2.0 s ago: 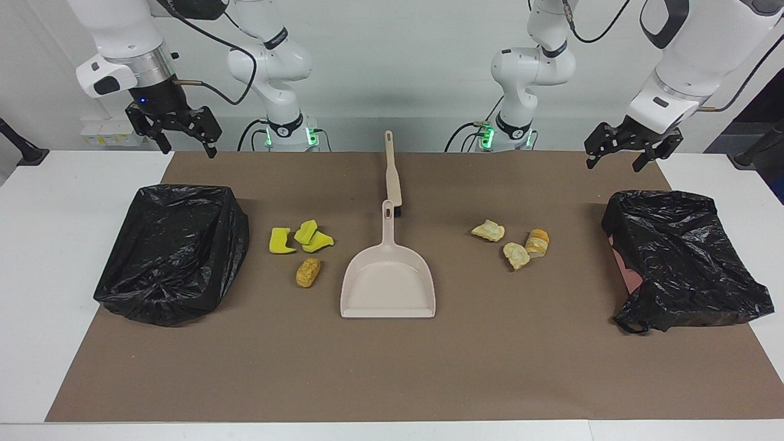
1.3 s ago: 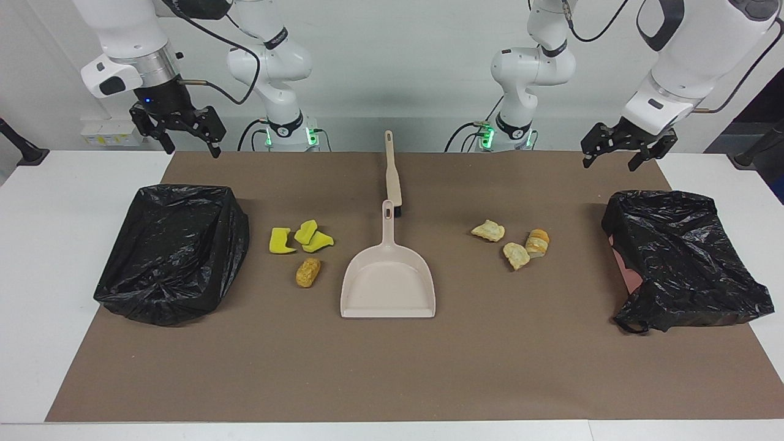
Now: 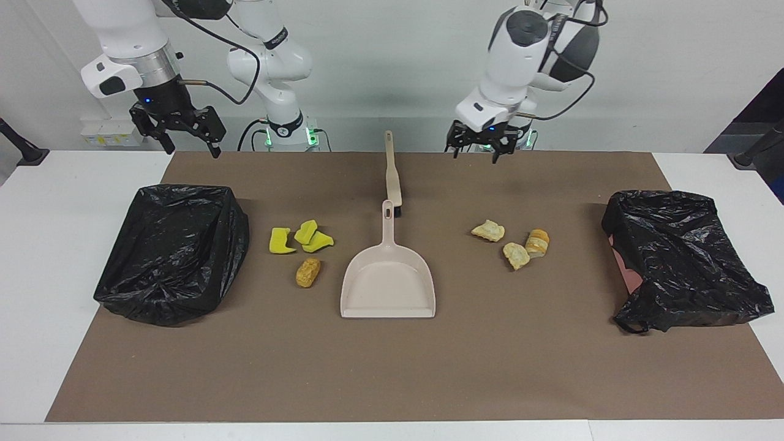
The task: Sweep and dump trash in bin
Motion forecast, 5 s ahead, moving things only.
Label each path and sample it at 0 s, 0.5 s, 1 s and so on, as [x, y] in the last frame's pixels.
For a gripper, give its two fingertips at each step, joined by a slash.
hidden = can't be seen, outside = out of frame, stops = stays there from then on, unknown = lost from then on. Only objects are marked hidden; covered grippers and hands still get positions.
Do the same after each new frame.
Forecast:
beige hand brush: [393, 178] [393, 178] [393, 178] [393, 178] [393, 178] [394, 178] [410, 182] [443, 191] [500, 213] [549, 227] [564, 228]
robot's left gripper: [454, 156]/[489, 161] [397, 150]/[429, 154] [376, 161]/[406, 164] [372, 164]/[399, 166] [375, 163]/[401, 164] [382, 163]/[397, 164] [394, 163]/[401, 163] [429, 172]/[436, 170] [478, 196]/[486, 193] [531, 211]/[538, 208] [553, 211]/[561, 209]
robot's right gripper: [173, 152]/[216, 155] [173, 152]/[216, 155] [173, 152]/[216, 155] [173, 152]/[216, 155] [173, 152]/[216, 155] [173, 152]/[216, 155] [173, 152]/[216, 155] [180, 148]/[223, 151] [221, 158]/[264, 159] [315, 202]/[353, 204] [370, 218]/[405, 220]

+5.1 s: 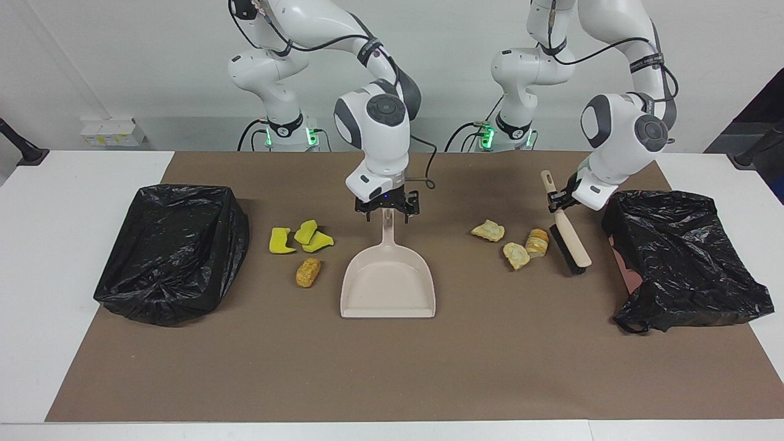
beige hand brush: [566, 228] [549, 221] [529, 221] [513, 221] [509, 221] [502, 219] [475, 214] [448, 210] [453, 218] [471, 235] [457, 229]
beige dustpan: [388, 273] [388, 273] [397, 272] [409, 262] [406, 244] [402, 233] stops
pale bread wedge: [489, 230] [489, 230] [484, 230] [473, 228] [469, 227] [464, 225] [447, 219] [426, 214] stops
pale bread chunk: [516, 255] [515, 255] [501, 258] [485, 260] [481, 261] [478, 262] [468, 263] [458, 263] [454, 262] [453, 262] [434, 254]
orange striped croissant piece: [537, 243] [533, 243] [513, 244] [496, 245] [492, 245] [487, 244] [461, 242] [433, 241] [425, 240] [424, 241] [413, 235]
robot's left gripper: [552, 211]/[559, 209] [542, 203]/[549, 203] [522, 204]/[530, 204] [501, 204]/[510, 204] [502, 204]/[510, 204] [495, 203]/[503, 202] [468, 200]/[476, 199] [427, 192]/[435, 191] [451, 200]/[459, 199] [478, 224]/[486, 224] [451, 211]/[459, 212]
robot's right gripper: [370, 219]/[405, 221] [365, 222]/[397, 222] [376, 223]/[387, 222] [359, 230]/[368, 223] [350, 232]/[353, 223] [354, 217]/[356, 208] stops

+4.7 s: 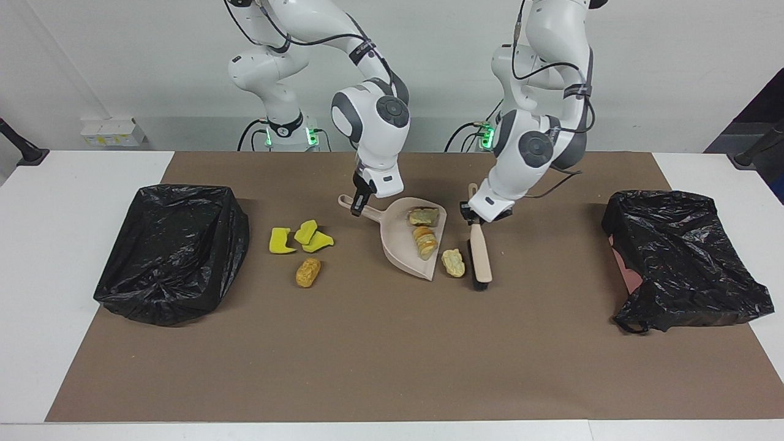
beige hand brush: [478, 241] [445, 222] [457, 224] [473, 229] [458, 218] [435, 199] stops
beige dustpan: [405, 233] [404, 233] [401, 236] [389, 239] [324, 236] [226, 227] [153, 216] [138, 216] [130, 208] [125, 187] [126, 179]
pale bread wedge: [423, 217] [419, 214] [416, 216] [407, 219] [351, 216] [260, 207] [188, 197] [183, 200] [193, 204] [201, 209] [204, 209]
pale bread chunk: [453, 262] [422, 250] [412, 252] [397, 256] [324, 256] [222, 247] [156, 236] [165, 238] [182, 232] [194, 230] [197, 231]
orange striped croissant piece: [424, 241] [406, 232] [398, 233] [384, 236] [318, 232] [221, 223] [149, 215] [146, 218] [157, 215] [170, 204] [181, 197]
robot's left gripper: [471, 224]/[479, 224] [441, 201]/[449, 203] [448, 202]/[456, 203] [467, 211]/[475, 211] [447, 201]/[455, 200] [422, 180]/[430, 180] [422, 181]/[430, 180] [423, 188]/[449, 185] [477, 202]/[509, 200] [543, 207]/[577, 209] [584, 212]/[619, 214]
robot's right gripper: [356, 215]/[360, 207] [355, 214]/[359, 206] [355, 214]/[359, 206] [339, 215]/[345, 207] [269, 199]/[278, 191] [165, 186]/[177, 178] [78, 182]/[90, 174] [64, 199]/[70, 188] [59, 203]/[60, 191] [50, 174]/[51, 161] [55, 163]/[56, 150]

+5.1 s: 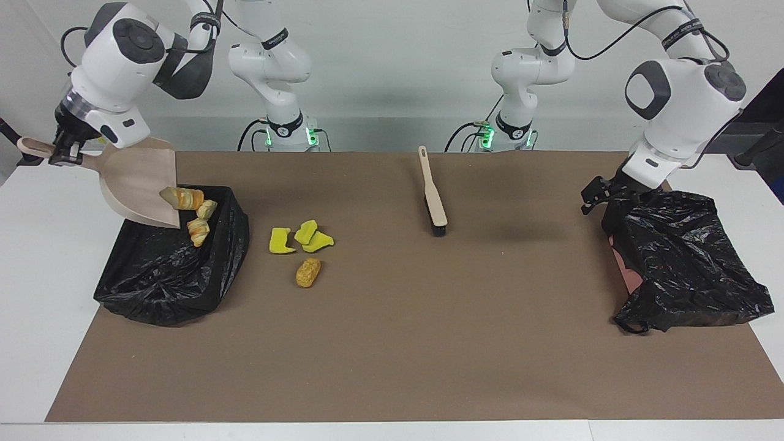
beige dustpan: [126, 179] [117, 185] [104, 191] [117, 198] [173, 221] [261, 245] [341, 267] [403, 293] [438, 307] stops
robot's left gripper: [587, 212]/[622, 213] [594, 192]/[634, 193] [591, 181]/[633, 182] [591, 180]/[632, 182] [589, 181]/[630, 182] [586, 181]/[628, 183] [587, 182]/[629, 184] [587, 182]/[629, 184] [587, 182]/[629, 184] [587, 182]/[629, 184] [563, 199]/[605, 203]
robot's right gripper: [52, 163]/[53, 150] [42, 168]/[43, 156] [29, 175]/[30, 164] [17, 171]/[20, 159] [98, 184]/[108, 175] [220, 190]/[234, 185] [324, 207]/[337, 206] [402, 240]/[414, 240] [427, 255]/[439, 255] [425, 241]/[452, 239] [415, 197]/[449, 194]

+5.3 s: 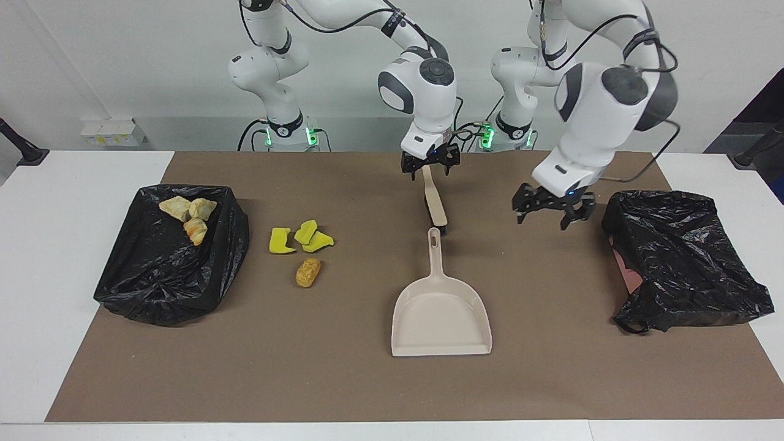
beige hand brush: [432, 195] [432, 195] [432, 195] [427, 194] [402, 195] [346, 206] [293, 222] [271, 233] [315, 227] [302, 212] [298, 200]
beige dustpan: [440, 306] [440, 306] [440, 306] [440, 306] [439, 307] [439, 309] [450, 310] [469, 306] [461, 296] [454, 276] [443, 261]
yellow sponge piece: [281, 241] [281, 241] [281, 241] [281, 241] [281, 241] [281, 241] [281, 241] [283, 240] [321, 231] stops
yellow sponge piece: [305, 232] [305, 232] [305, 232] [305, 232] [305, 232] [305, 232] [305, 232] [305, 231] [334, 224] [342, 224] [344, 224]
yellow sponge piece: [318, 243] [318, 243] [318, 243] [318, 243] [318, 243] [318, 243] [318, 243] [319, 242] [348, 233] [356, 234] [358, 234]
golden brown nugget: [307, 272] [307, 272] [307, 272] [307, 272] [307, 272] [307, 272] [307, 272] [308, 272] [321, 277] stops
robot's left gripper: [523, 220]/[563, 226] [458, 251]/[495, 257] [419, 257]/[453, 261] [423, 261]/[445, 263] [429, 260]/[442, 261] [433, 261]/[444, 262] [450, 261]/[462, 263] [491, 255]/[502, 261] [500, 256]/[509, 265] [502, 254]/[507, 264] [476, 233]/[478, 243]
robot's right gripper: [414, 179]/[445, 174] [411, 175]/[439, 169] [415, 175]/[432, 172] [417, 176]/[425, 175] [390, 174]/[399, 173] [335, 178]/[344, 178] [271, 194]/[280, 195] [269, 204]/[278, 205] [307, 200]/[315, 200] [298, 182]/[307, 183] [298, 170]/[306, 170]

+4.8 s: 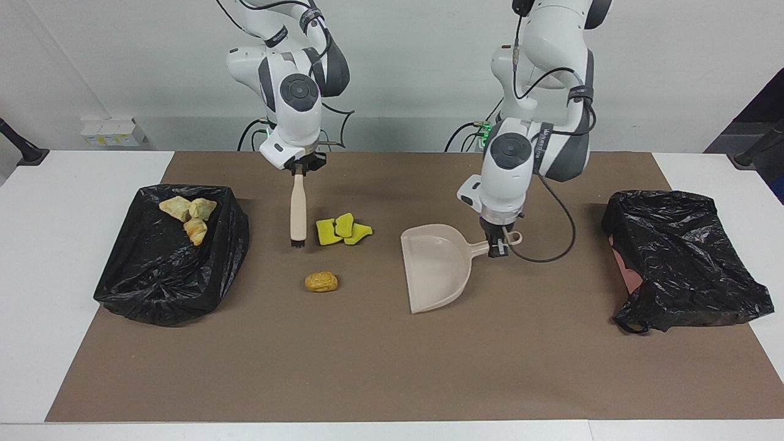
beige hand brush: [298, 201] [301, 199] [335, 207] [369, 203] [316, 229] [290, 248] [345, 246] [384, 238] [365, 214] [376, 197] [391, 184]
beige dustpan: [445, 263] [439, 256] [422, 237] [421, 240] [428, 249] [428, 247] [423, 245] [421, 246] [435, 252] [468, 251] [499, 249]
yellow sponge piece: [327, 232] [330, 232] [352, 236] [402, 242] [415, 251] [415, 250] [409, 248] [413, 244] [430, 251] [464, 250] [494, 247]
yellow sponge piece: [344, 224] [346, 225] [362, 231] [418, 231] [431, 239] [430, 238] [425, 238] [429, 232] [446, 240] [482, 239] [514, 236]
yellow sponge piece: [358, 234] [359, 235] [375, 240] [425, 238] [438, 247] [437, 247] [431, 246] [435, 240] [452, 247] [488, 247] [521, 245]
golden brown nugget: [321, 282] [321, 283] [321, 283] [321, 283] [321, 283] [321, 283] [376, 270] [414, 265] [432, 275] [464, 276] [494, 274]
robot's left gripper: [487, 244]/[490, 254] [465, 223]/[466, 232] [458, 217]/[460, 226] [462, 224]/[464, 233] [472, 229]/[476, 238] [467, 222]/[471, 231] [464, 224]/[468, 233] [464, 228]/[468, 236] [483, 237]/[488, 247] [533, 234]/[537, 245] [607, 228]/[613, 239]
robot's right gripper: [294, 172]/[303, 172] [316, 178]/[324, 178] [364, 182]/[372, 181] [371, 176]/[379, 174] [307, 198]/[316, 197] [281, 228]/[291, 227] [334, 223]/[343, 221] [376, 208]/[384, 205] [357, 179]/[366, 179] [382, 158]/[390, 158] [389, 165]/[397, 164]

